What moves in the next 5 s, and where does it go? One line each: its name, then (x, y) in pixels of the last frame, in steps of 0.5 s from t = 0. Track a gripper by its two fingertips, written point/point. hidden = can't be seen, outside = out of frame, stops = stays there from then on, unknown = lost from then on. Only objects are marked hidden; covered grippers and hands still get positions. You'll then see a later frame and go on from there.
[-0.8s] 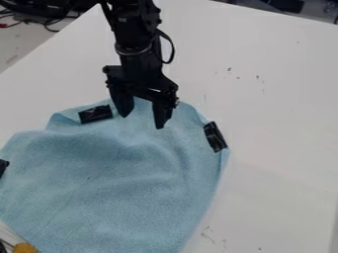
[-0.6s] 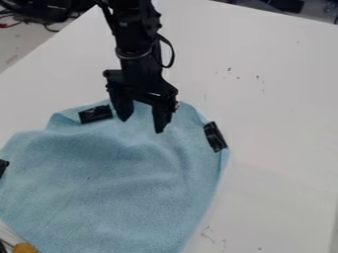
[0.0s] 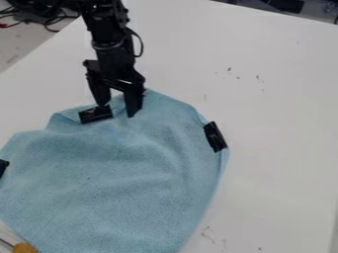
light blue cloth: (110, 182) (110, 182) (109, 181) (109, 180) (107, 177) (107, 176) (109, 147) (109, 130) (107, 126) (105, 123) (105, 124)
black robot gripper: (104, 106)/(131, 117) (85, 108)/(112, 118) (85, 114)/(110, 121) (85, 117)/(108, 124) (89, 113)/(98, 114) (90, 108)/(96, 109) (98, 83)/(104, 84) (102, 71)/(108, 71) (98, 65)/(110, 69) (93, 54)/(111, 64) (88, 38)/(110, 52)

